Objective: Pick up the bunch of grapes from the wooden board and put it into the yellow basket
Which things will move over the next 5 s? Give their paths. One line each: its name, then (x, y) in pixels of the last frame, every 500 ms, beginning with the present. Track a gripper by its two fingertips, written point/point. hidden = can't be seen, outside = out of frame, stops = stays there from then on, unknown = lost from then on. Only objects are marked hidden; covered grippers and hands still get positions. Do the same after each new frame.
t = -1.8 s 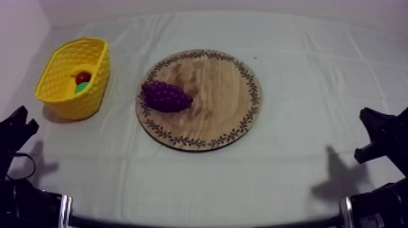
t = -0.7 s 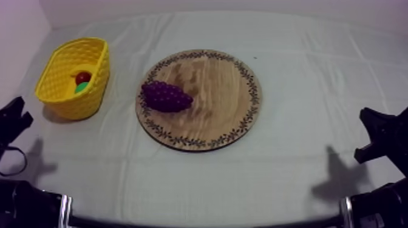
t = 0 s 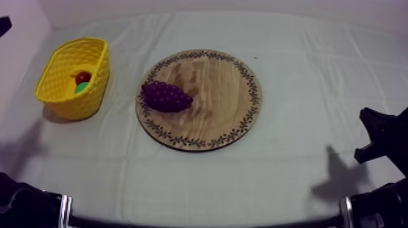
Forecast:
purple grape bunch: (166, 97) (166, 97) (166, 97) (166, 97) (166, 97) (166, 97) (166, 97) (166, 97) (166, 97) (165, 96) (152, 86)
robot's left gripper: (12, 27)/(12, 27) outside outside (138, 23)/(138, 23) (128, 30)/(136, 44) (117, 35)/(130, 72) (135, 66)/(145, 103) (152, 77)/(163, 112) (163, 80)/(173, 112) (166, 85)/(176, 114) (164, 84)/(171, 107)

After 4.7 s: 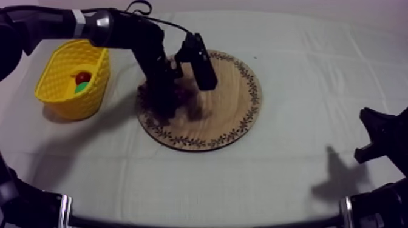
purple grape bunch: (165, 96) (143, 79) (122, 61) (102, 59) (82, 61) (67, 64) (70, 72) (69, 86) stops
robot's left gripper: (167, 87)/(175, 111) (157, 79)/(165, 102) (126, 66)/(136, 91) (96, 15)/(119, 28) (70, 27)/(95, 28) (64, 64)/(89, 64) (60, 64)/(95, 62) (57, 49)/(87, 46) (44, 35)/(46, 35) (21, 76)/(21, 76) (30, 107)/(31, 107)

